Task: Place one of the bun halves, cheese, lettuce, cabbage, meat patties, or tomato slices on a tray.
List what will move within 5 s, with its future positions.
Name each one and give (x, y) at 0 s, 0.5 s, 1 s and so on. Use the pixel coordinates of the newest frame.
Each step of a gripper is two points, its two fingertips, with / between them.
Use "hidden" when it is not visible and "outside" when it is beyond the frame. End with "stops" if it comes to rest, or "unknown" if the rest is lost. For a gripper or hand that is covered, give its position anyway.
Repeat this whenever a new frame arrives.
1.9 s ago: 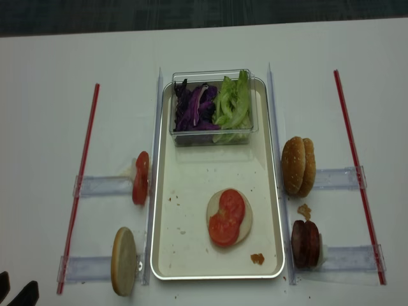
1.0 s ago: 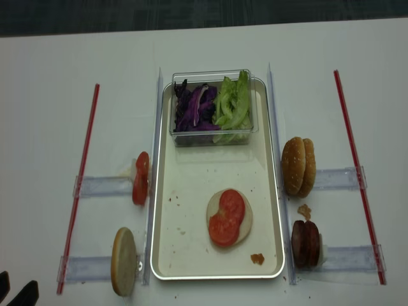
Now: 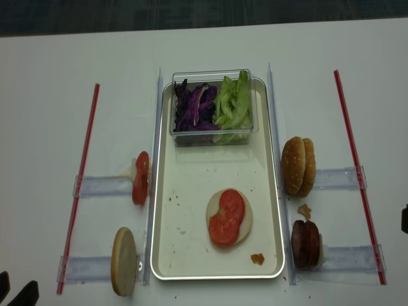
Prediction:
right gripper: outside (386, 226)/(407, 236) (375, 224)/(405, 238) (366, 224)/(397, 237) (358, 225)/(391, 235) (332, 216)/(365, 219) (294, 223)/(326, 224) (287, 227)/(319, 227) (285, 234)/(317, 234) (283, 234)/(313, 236) (283, 234)/(311, 236)

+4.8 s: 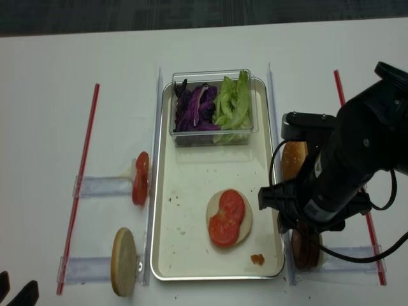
round meat patty slice: (298, 244) (298, 244) (298, 244) (299, 244) (299, 244) (299, 245) (299, 247) (298, 250) (298, 248) (295, 234) (281, 217)
right gripper: (282, 233)/(312, 234) (283, 236)/(310, 237) (285, 240)/(309, 241) (289, 241)/(308, 242) (293, 241)/(307, 242) (295, 242)/(307, 243) (297, 245)/(306, 246) (298, 247)/(306, 248) (298, 245)/(306, 246) (295, 232)/(302, 233) (282, 215)/(289, 216)

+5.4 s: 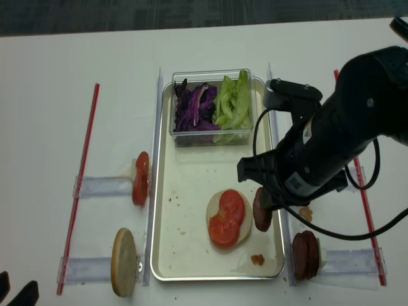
round meat patty slice: (262, 209) (240, 204) (228, 204) (221, 208) (220, 210) (220, 212) (222, 211) (224, 213) (226, 214) (230, 214) (230, 215)
right gripper: (262, 207)/(268, 210) (240, 203)/(246, 205) (228, 203)/(234, 205) (222, 206)/(227, 209) (221, 207)/(226, 211) (221, 208)/(225, 212) (224, 207)/(228, 211) (227, 209)/(232, 212) (228, 210)/(235, 214) (224, 212)/(247, 215) (224, 211)/(249, 214)

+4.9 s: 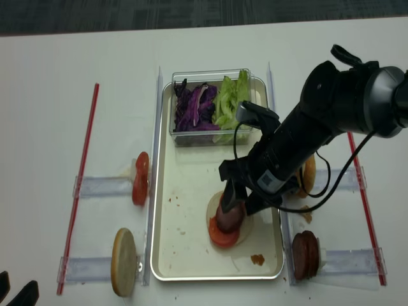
right gripper: (223, 212)/(248, 215) (227, 203)/(254, 205) (237, 185)/(265, 184) (254, 157)/(284, 153) (271, 134)/(303, 130) (308, 115)/(340, 114) (352, 108)/(384, 110) (368, 132)/(395, 134) (391, 170)/(407, 177) outside outside

